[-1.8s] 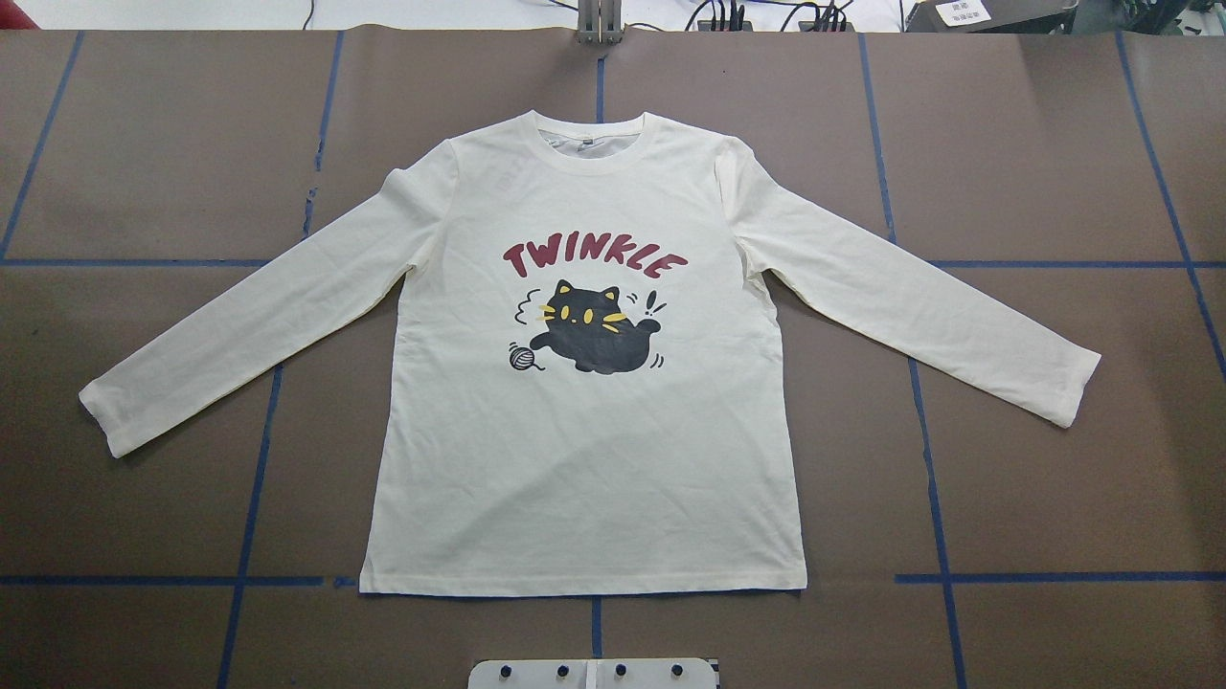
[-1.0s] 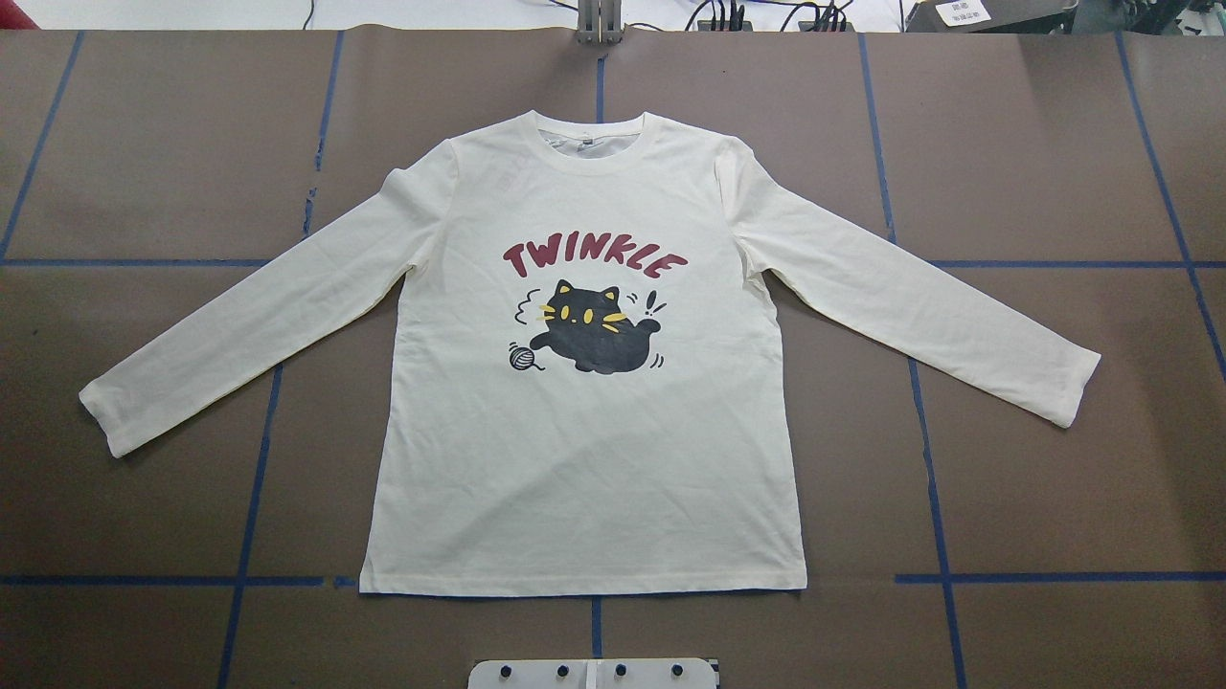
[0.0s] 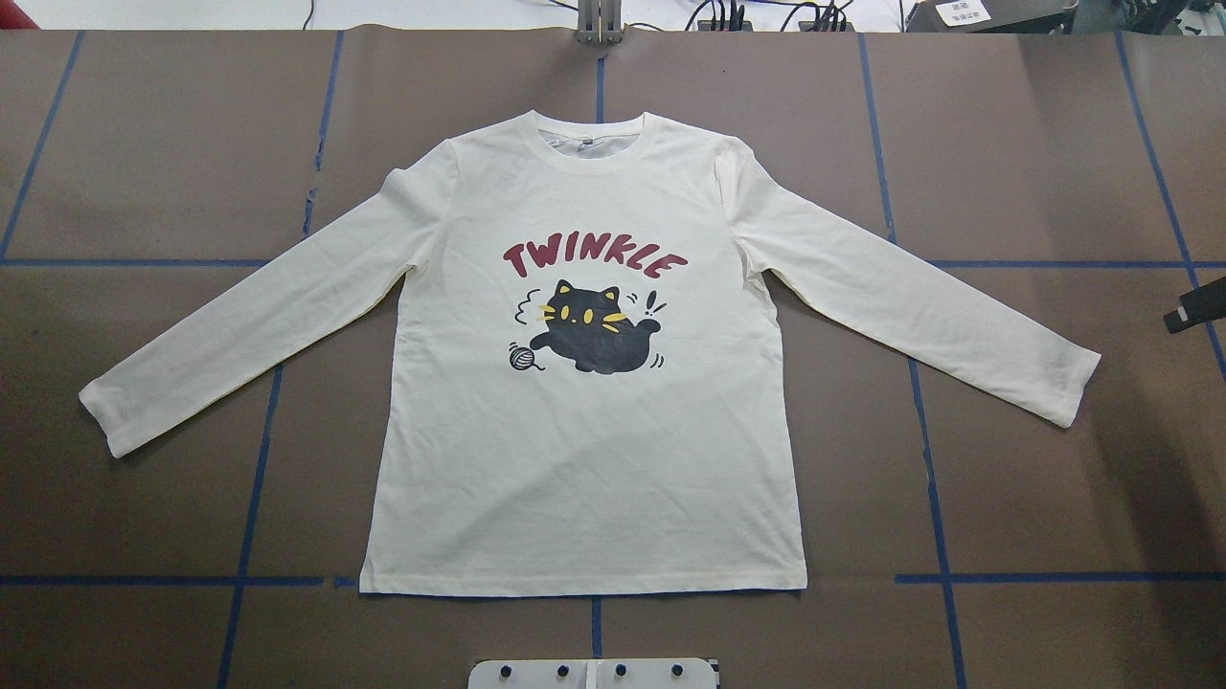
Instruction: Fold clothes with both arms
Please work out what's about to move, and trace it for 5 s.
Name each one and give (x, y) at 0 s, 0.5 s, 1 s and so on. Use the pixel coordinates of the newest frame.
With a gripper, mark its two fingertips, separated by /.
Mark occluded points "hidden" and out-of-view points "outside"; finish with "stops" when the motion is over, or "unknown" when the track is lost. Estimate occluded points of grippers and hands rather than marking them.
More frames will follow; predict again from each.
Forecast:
white long-sleeve shirt with cat print: (588, 356) (588, 356) (588, 356) (588, 356) (588, 356) (588, 356) (584, 354) (571, 351) (557, 349) (546, 356) (545, 358)
robot's right gripper: (1174, 324)/outside (1104, 369)/(1167, 358) (1052, 390)/(1115, 380) (1052, 399)/(1113, 390) (1049, 395)/(1092, 388) (1061, 384)/(1064, 384) (1023, 327)/(1024, 327) (858, 184)/(860, 184) (660, 101)/(661, 101) (502, 159)/(504, 159) (440, 209)/(442, 209)

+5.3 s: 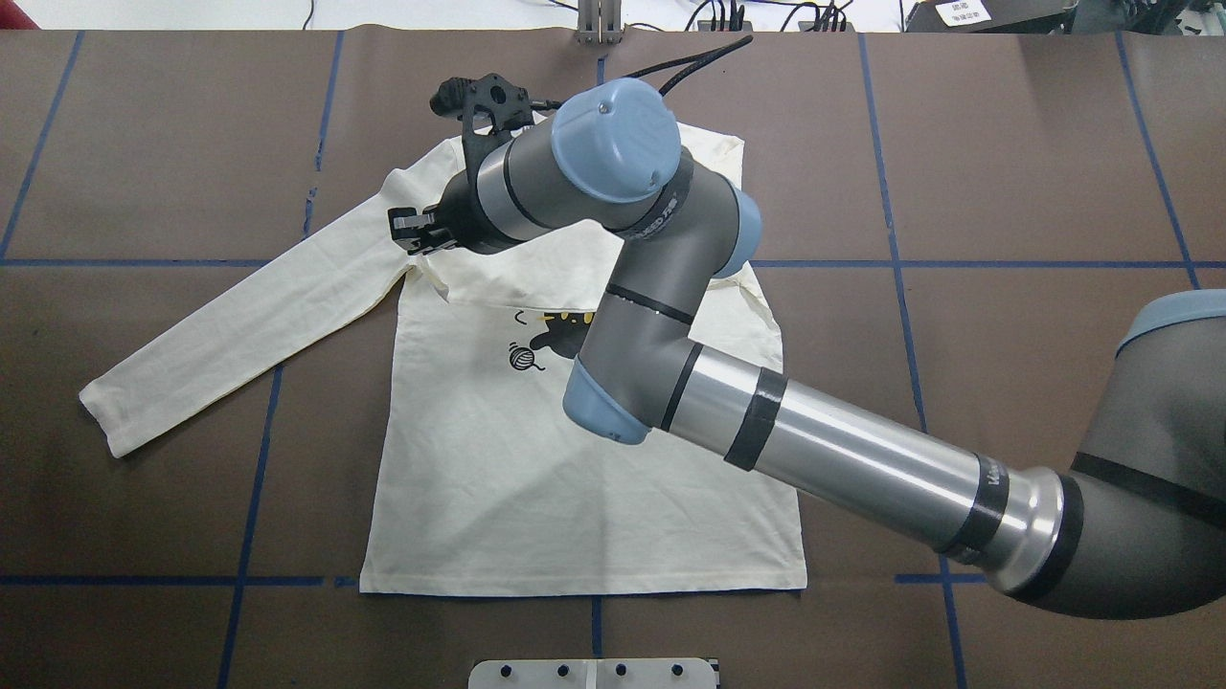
robot's left gripper: outside outside outside outside/(26, 295) (41, 388)/(110, 363) (54, 407)/(124, 382) (56, 420)/(126, 396) (72, 419)/(124, 402) (91, 414)/(124, 404) (125, 404)/(126, 404) (221, 357)/(222, 357)
robot's right gripper: (412, 248)/(421, 247) (371, 299)/(439, 298) (452, 260)/(530, 265) (671, 193)/(745, 194) (816, 185)/(887, 178) (851, 189)/(921, 183) (853, 188)/(923, 182) (855, 185)/(925, 179) (857, 180)/(928, 175) (863, 177)/(934, 172) (935, 182)/(1006, 177)

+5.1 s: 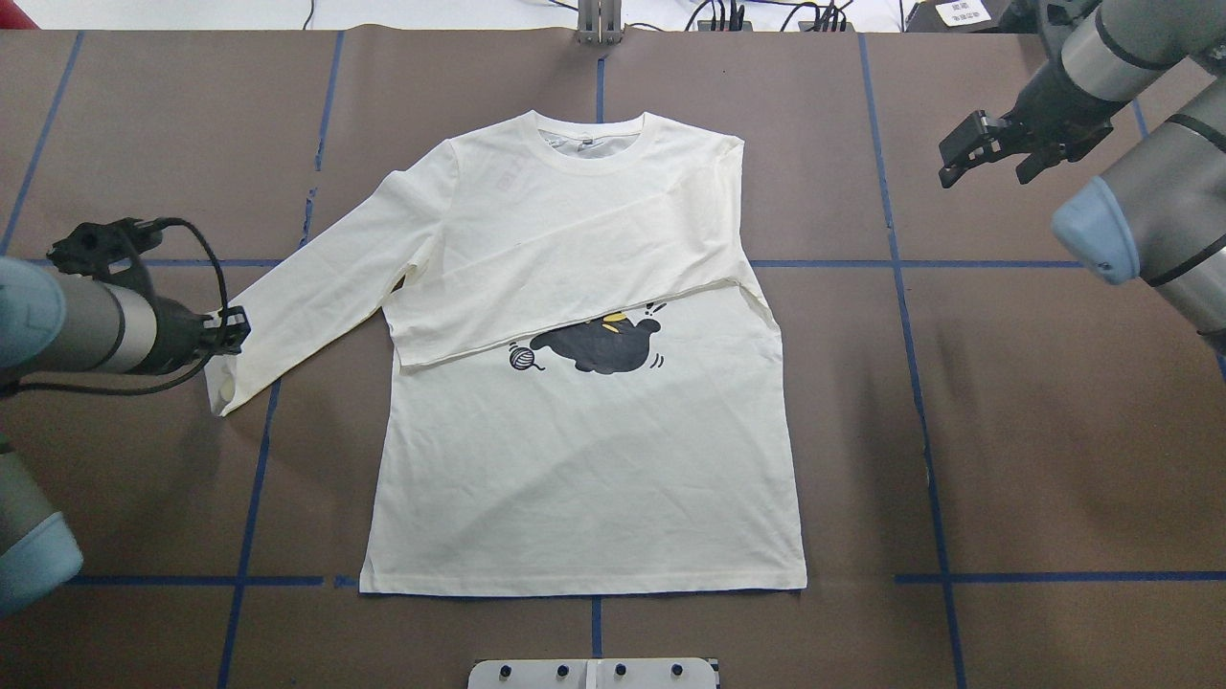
white long-sleeve shirt with cat print: (557, 362) (570, 362) (580, 362) stops
robot's left gripper: (239, 342)/(240, 341) (401, 211)/(402, 210) (622, 179)/(623, 178) (732, 273)/(734, 271) (758, 323)/(798, 301) (695, 312)/(766, 286) (511, 313)/(588, 308) (357, 344)/(438, 356) (337, 350)/(418, 363) stops
robot's right gripper: (947, 183)/(1018, 179) (1026, 204)/(1098, 200) (1034, 208)/(1107, 204) (1032, 205)/(1105, 201) (1032, 206)/(1105, 203) (1002, 213)/(1076, 214) (900, 295)/(978, 302) (780, 442)/(857, 453) (752, 534)/(828, 545) (760, 557)/(835, 567) (763, 563)/(835, 573)

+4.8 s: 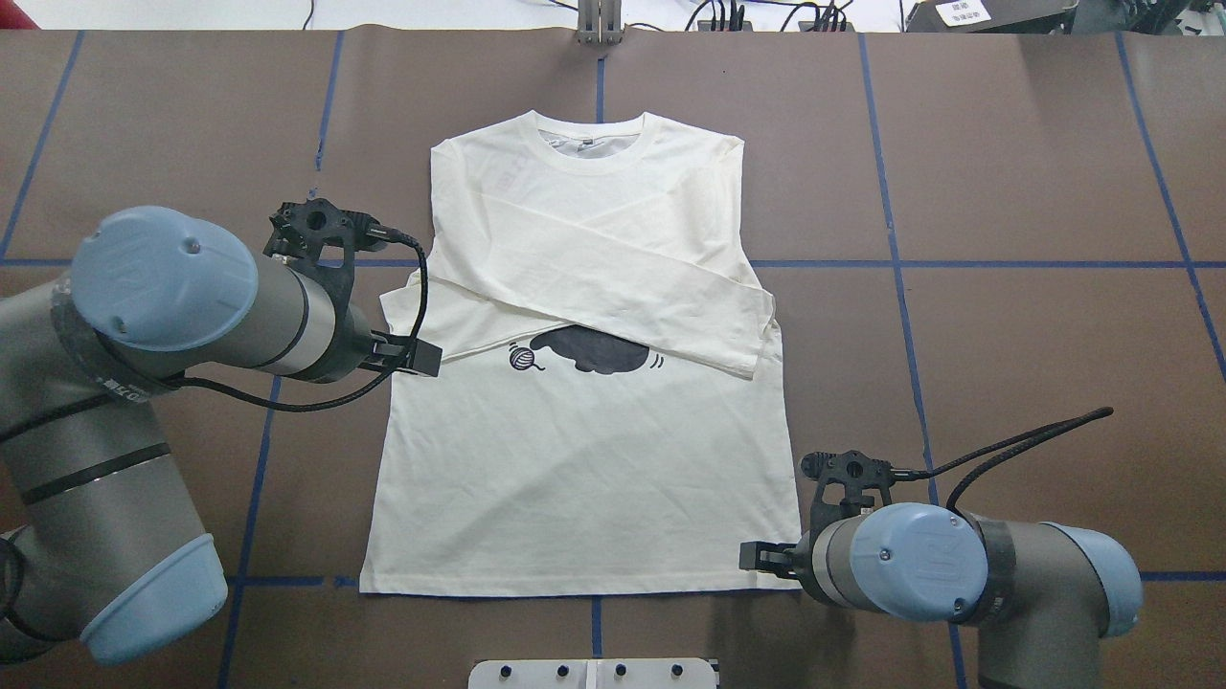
robot's left gripper: (342, 352)/(423, 365) (343, 350)/(424, 364) (343, 348)/(425, 361) (342, 347)/(424, 360) (340, 371)/(421, 376) (369, 534)/(445, 517) (362, 616)/(437, 595) (354, 613)/(426, 593) (357, 598)/(420, 580) (360, 594)/(415, 578) (376, 589)/(407, 580)
robot's right gripper: (761, 560)/(836, 570) (765, 568)/(832, 576) (779, 575)/(814, 579) (794, 576)/(796, 576) (786, 562)/(788, 562) (786, 546)/(788, 546) stops

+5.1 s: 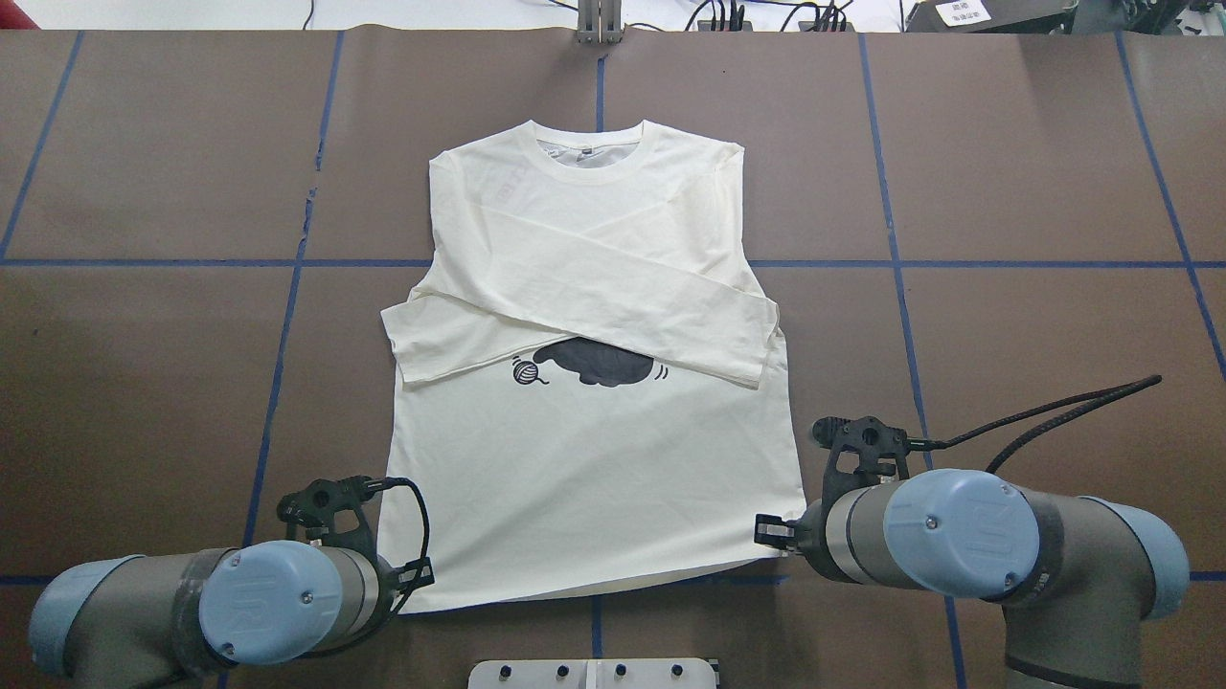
white long-sleeve shirt with cat print: (590, 373) (590, 373) (609, 399) (617, 445) (614, 425) (611, 377) (611, 328) (609, 316) (607, 306) stops
robot's left gripper: (384, 587)/(401, 582) (403, 579)/(404, 579) (406, 593)/(408, 593) (412, 675)/(413, 675) (428, 637)/(429, 636) (403, 459)/(404, 458) (396, 346)/(398, 345) (410, 270)/(412, 270) (406, 239)/(407, 239) (422, 230)/(424, 230) (417, 236)/(434, 228)
robot's right gripper: (786, 539)/(788, 540) (789, 535)/(791, 535) (837, 566)/(839, 566) (864, 638)/(867, 638) (849, 552)/(852, 552) (833, 379)/(835, 380) (800, 247)/(802, 248) (770, 178)/(772, 179) (766, 174)/(767, 175) (759, 177)/(760, 178) (754, 184)/(770, 192)

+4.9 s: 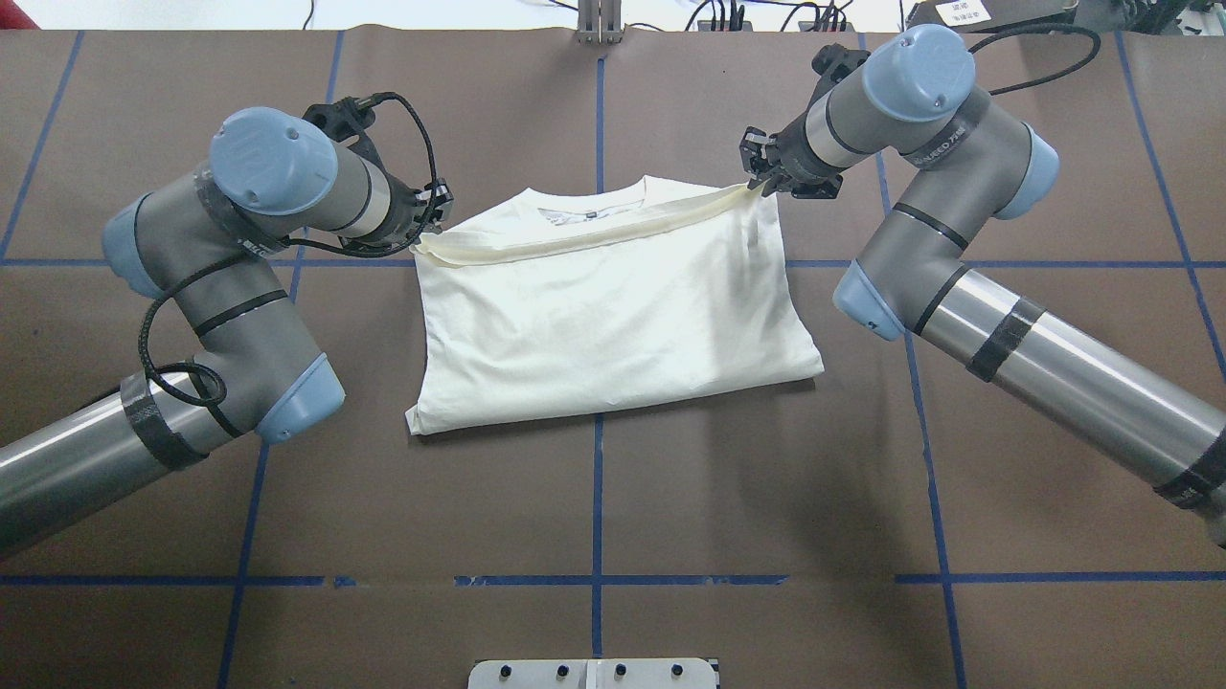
white long-sleeve shirt with cat print: (611, 306) (611, 305) (611, 304) (611, 304) (622, 314) (688, 369) (740, 417) (748, 445) (751, 455) stops
robot's left gripper: (421, 234)/(431, 229) (400, 245)/(460, 216) (420, 272)/(489, 239) (423, 280)/(494, 246) (426, 285)/(497, 251) (434, 292)/(506, 259) (446, 304)/(520, 272) (476, 376)/(548, 342) (495, 447)/(556, 405) (499, 457)/(554, 417) (517, 450)/(552, 424)
robot's right gripper: (755, 185)/(764, 190) (751, 181)/(799, 202) (771, 266)/(831, 286) (774, 333)/(831, 347) (790, 350)/(800, 352) (856, 418)/(859, 418) (905, 585)/(908, 585) (858, 595)/(903, 595) (825, 451)/(893, 463) (815, 430)/(883, 444) (815, 429)/(882, 443)

